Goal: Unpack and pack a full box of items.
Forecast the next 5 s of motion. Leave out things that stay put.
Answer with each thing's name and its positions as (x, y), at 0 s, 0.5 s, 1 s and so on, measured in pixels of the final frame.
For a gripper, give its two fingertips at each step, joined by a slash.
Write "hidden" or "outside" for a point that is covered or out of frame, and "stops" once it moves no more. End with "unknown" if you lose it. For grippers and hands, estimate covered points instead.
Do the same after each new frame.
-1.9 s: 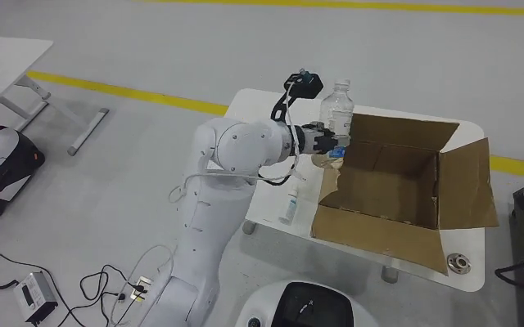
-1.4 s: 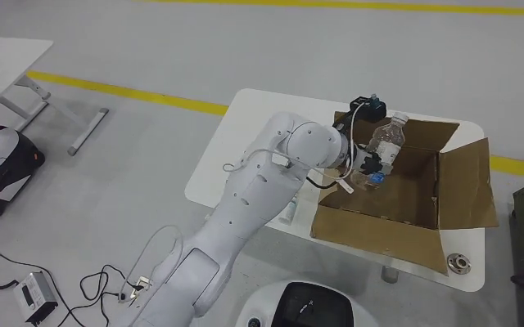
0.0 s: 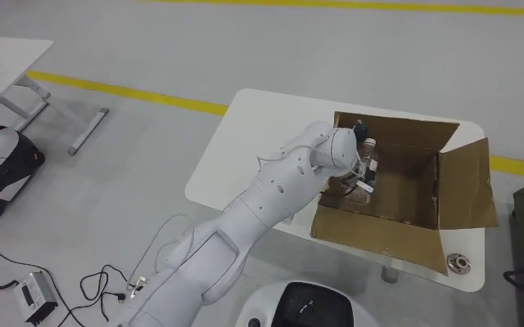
clear plastic water bottle: (364, 172) (362, 177) (360, 181) (357, 184) (353, 185) (348, 187) stops
robot's left gripper: (352, 180)/(377, 184) (355, 186)/(379, 188) (348, 189)/(372, 189) (338, 188)/(384, 188) (359, 157)/(415, 168) (312, 138)/(362, 154) (262, 170)/(306, 180) (260, 185)/(302, 193) (263, 189)/(305, 197) (268, 206)/(308, 217) (268, 206)/(305, 217)
robot's right gripper: outside outside outside outside outside outside (518, 167)/(518, 167) (507, 164)/(508, 164) (488, 159)/(489, 159) (495, 163)/(496, 163) (503, 164)/(504, 164)

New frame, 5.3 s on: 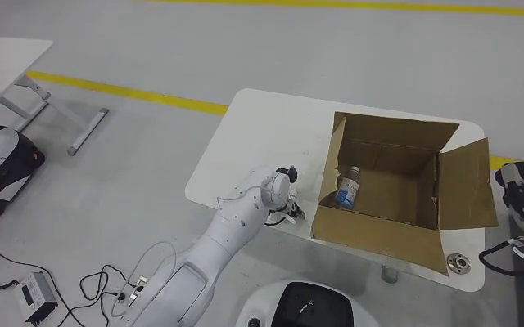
small white spray bottle: (289, 205) (289, 205) (289, 202) (295, 182) (317, 137) (351, 135) (375, 135) (404, 161) (390, 175) (376, 189) (364, 200)
robot's left gripper: (269, 207)/(307, 218) (271, 208)/(305, 219) (281, 212)/(295, 217) (283, 189)/(295, 193) (310, 153)/(326, 157) (343, 150)/(360, 157) (365, 150)/(383, 159) (394, 176)/(412, 182) (380, 186)/(397, 188) (360, 185)/(399, 189) (362, 168)/(416, 183)
robot's right gripper: (503, 162)/(503, 162) (506, 163)/(506, 163) (509, 164)/(509, 164) (508, 163)/(508, 163) (507, 163)/(508, 163) (507, 166)/(507, 166) (510, 170)/(510, 170) outside outside outside outside

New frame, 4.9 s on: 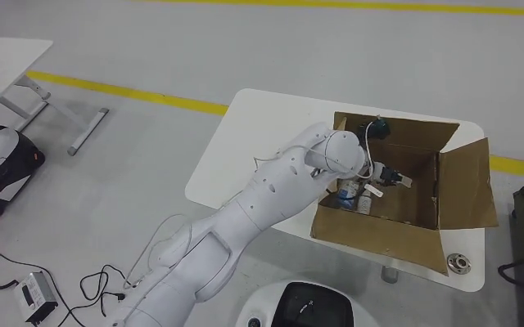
round metal flange: (458, 263) (458, 263) (458, 263) (458, 263) (458, 263) (458, 263) (458, 263) (458, 263) (462, 256) (482, 253) (483, 223)
robot's left gripper: (362, 175)/(416, 185) (348, 152)/(401, 175) (340, 146)/(394, 168) (333, 146)/(386, 165) (332, 147)/(385, 165) (331, 141)/(385, 158) (330, 141)/(383, 157) (330, 141)/(383, 157) (330, 142)/(383, 158) stops
robot's right gripper: outside (517, 232)/(518, 232) (494, 247)/(494, 247) (481, 260)/(481, 260) (476, 262)/(479, 261) (462, 271)/(479, 263) (456, 271)/(475, 263) (455, 269)/(471, 262) (460, 264)/(468, 261) (486, 260)/(496, 256) (500, 235)/(512, 229)

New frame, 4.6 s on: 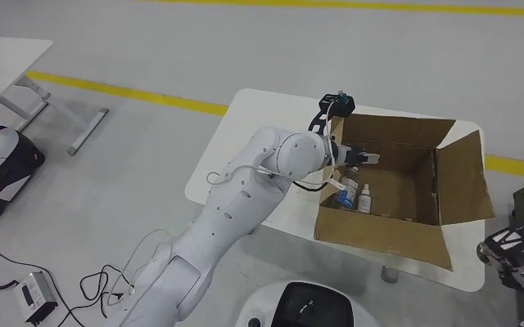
round metal flange: (486, 253) (482, 216) (474, 186) (448, 186) (423, 186) (402, 190) (389, 196) (382, 197) stops
robot's left gripper: (330, 146)/(383, 161) (330, 146)/(383, 161) (330, 146)/(383, 161) (330, 146)/(383, 161) (329, 142)/(381, 155) (313, 129)/(365, 134) (313, 129)/(365, 134) (313, 129)/(365, 134) (313, 129)/(365, 134) (313, 129)/(365, 134) (308, 124)/(348, 135)
robot's right gripper: (490, 259)/(500, 254) (495, 230)/(508, 224) (471, 188)/(483, 184) (423, 181)/(431, 176) (422, 183)/(430, 178) (400, 195)/(407, 191) (387, 199)/(399, 192) (379, 174)/(402, 160) (427, 156)/(454, 142) (453, 155)/(454, 155) outside

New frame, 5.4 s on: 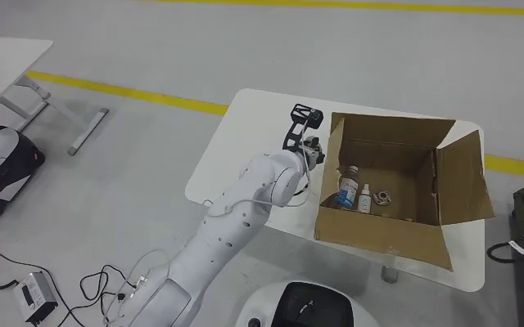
robot's left gripper: (319, 146)/(319, 146) (347, 162)/(348, 162) (355, 162)/(355, 162) (354, 167)/(354, 168) (350, 169)/(351, 169) (334, 160)/(346, 165) (325, 154)/(345, 160) (314, 148)/(358, 166) (316, 161)/(341, 204) (318, 162)/(342, 208) (299, 179)/(301, 235)
robot's right gripper: outside (447, 166)/(447, 166) (462, 156)/(463, 155) outside (451, 164)/(452, 164) (420, 174)/(420, 174) (410, 176)/(410, 176) (440, 150)/(440, 149) (457, 155)/(457, 155) (440, 156)/(440, 156) (444, 159)/(445, 159)

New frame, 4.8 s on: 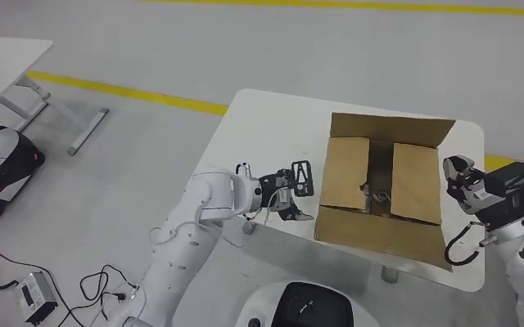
brown cardboard box: (384, 185) (384, 185) (382, 182) (379, 179) (378, 180) (376, 181) (373, 182) (369, 183) (365, 185) stops
robot's left gripper: (305, 167)/(312, 223) (309, 198)/(306, 253) (328, 206)/(325, 244) (337, 218)/(337, 219) (327, 180)/(335, 221) (314, 155)/(336, 201) (304, 150)/(328, 191) (297, 147)/(323, 187) (296, 149)/(324, 188) (290, 147)/(319, 186) (287, 152)/(314, 190)
robot's right gripper: (442, 159)/(443, 159) (446, 160)/(446, 160) (453, 163)/(453, 163) (461, 161)/(461, 161) (485, 164)/(485, 164) (466, 183)/(467, 183) (435, 193)/(436, 193) (418, 204)/(418, 203) (484, 164)/(485, 164) (458, 124)/(458, 124) (405, 130)/(405, 130)

